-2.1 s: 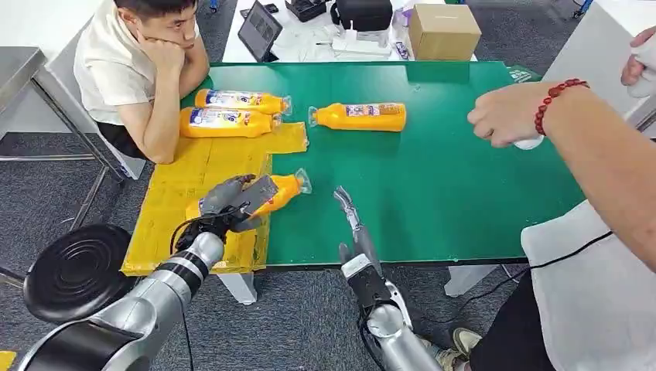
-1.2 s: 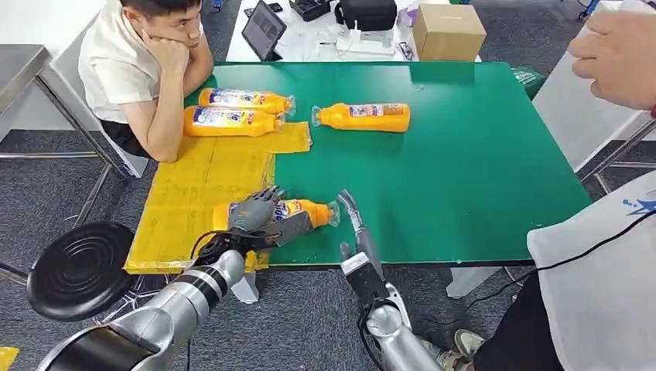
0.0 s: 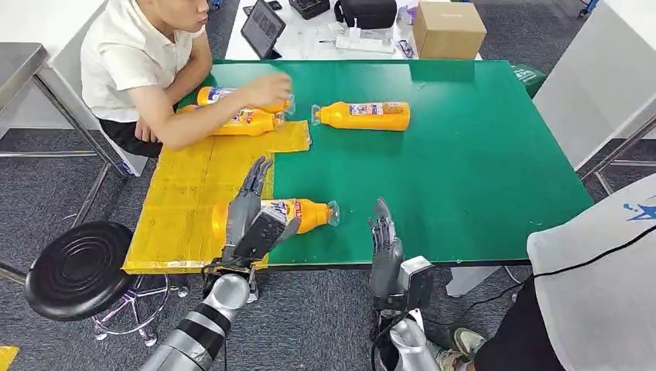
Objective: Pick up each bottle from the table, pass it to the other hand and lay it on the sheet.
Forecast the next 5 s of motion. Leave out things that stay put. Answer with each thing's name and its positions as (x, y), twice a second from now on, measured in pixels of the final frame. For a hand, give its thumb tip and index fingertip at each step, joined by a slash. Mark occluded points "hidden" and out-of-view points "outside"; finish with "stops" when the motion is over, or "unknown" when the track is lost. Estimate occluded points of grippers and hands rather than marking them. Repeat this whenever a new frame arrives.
orange detergent bottle: (274, 217) (272, 219) (262, 216) (236, 190) (217, 155) (216, 146) stops
orange detergent bottle: (362, 117) (387, 170) (397, 204) (385, 206) (382, 206) (384, 206) (387, 205) (391, 204) (388, 197) (369, 192) (340, 195)
left robot hand: (298, 218)/(273, 159) (260, 222)/(225, 173) (230, 223)/(188, 180) (222, 220)/(175, 179) (235, 219)/(189, 178) (250, 219)/(210, 176) (256, 218)/(216, 174) (262, 217)/(223, 172) (265, 216)/(227, 172) (271, 232)/(237, 184) (281, 248)/(252, 198)
right robot hand: (373, 241)/(379, 200) (369, 246)/(399, 193) (365, 248)/(397, 190) (378, 240)/(390, 186) (399, 231)/(411, 180) (400, 228)/(410, 182) (401, 226)/(411, 185) (402, 223)/(413, 187) (400, 217)/(411, 187) (376, 223)/(394, 193) (340, 236)/(365, 204)
seated person's left hand (as seen in image): (283, 99)/(293, 92) (324, 165)/(335, 165) (342, 203)/(352, 210) (308, 187)/(317, 200) (233, 127)/(239, 140) (163, 93)/(164, 99) (142, 144)/(138, 152) (121, 196)/(112, 205) (103, 228)/(91, 238) (96, 226)/(85, 238) (95, 225)/(83, 237)
standing operator's left hand: outside outside outside outside outside (568, 24)/(542, 9) (566, 22)/(543, 8) (563, 20)/(543, 7) (583, 13)/(569, 4) outside outside
standing operator's right hand: outside outside outside outside outside outside outside outside outside (630, 12)/(627, 47) (632, 43)/(627, 72)

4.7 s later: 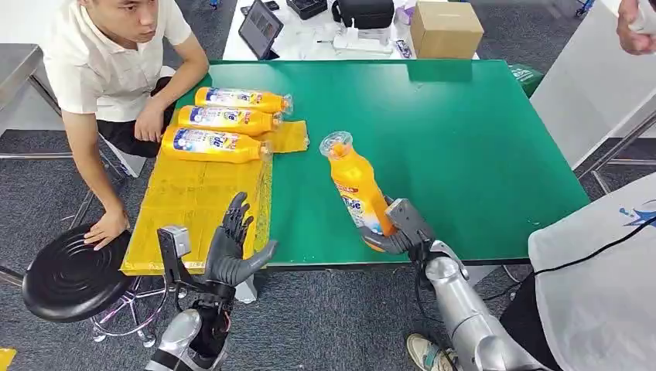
orange detergent bottle: (359, 193) (328, 197) (298, 208) (269, 218) (269, 216) (267, 212) (262, 211) (245, 210) (223, 208) (209, 207) (226, 214)
left robot hand: (275, 242)/(244, 193) (285, 252)/(257, 202) (286, 240)/(258, 194) (287, 229)/(259, 187) (286, 224)/(266, 187) (285, 221)/(264, 187) (281, 217)/(254, 188) (265, 218)/(242, 187) (244, 221)/(230, 184) (232, 224)/(225, 184) (252, 228)/(249, 193)
right robot hand: (361, 230)/(384, 198) (326, 240)/(352, 208) (305, 251)/(325, 214) (285, 262)/(298, 220) (287, 258)/(298, 215) (285, 254)/(291, 205) (278, 256)/(285, 200) (288, 266)/(297, 210) (309, 279)/(319, 225) (323, 289)/(335, 234) (308, 283)/(327, 218)
standing operator's left hand: outside outside outside outside outside outside outside outside outside (542, 60)/(528, 73) (506, 91)/(494, 103)
standing operator's right hand: (630, 12)/(627, 47) (633, 64)/(627, 89) (627, 78)/(621, 103) (620, 93)/(615, 117) (635, 87)/(633, 110) (646, 86)/(645, 108) outside outside outside outside outside

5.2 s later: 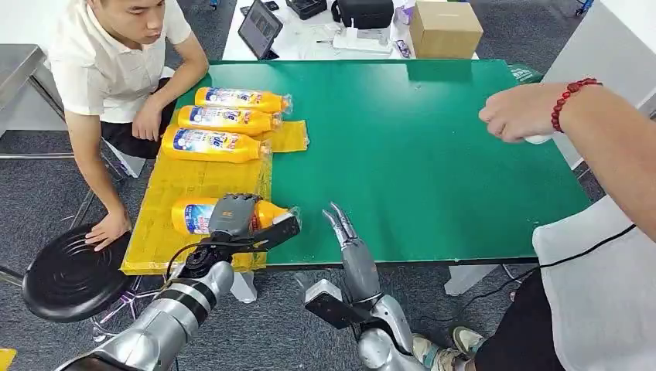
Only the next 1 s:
left robot hand: (260, 230)/(258, 197) (262, 228)/(260, 186) (276, 230)/(267, 178)
standing operator's left hand: (492, 104)/(480, 115) (506, 70)/(492, 85) (579, 19)/(564, 32)

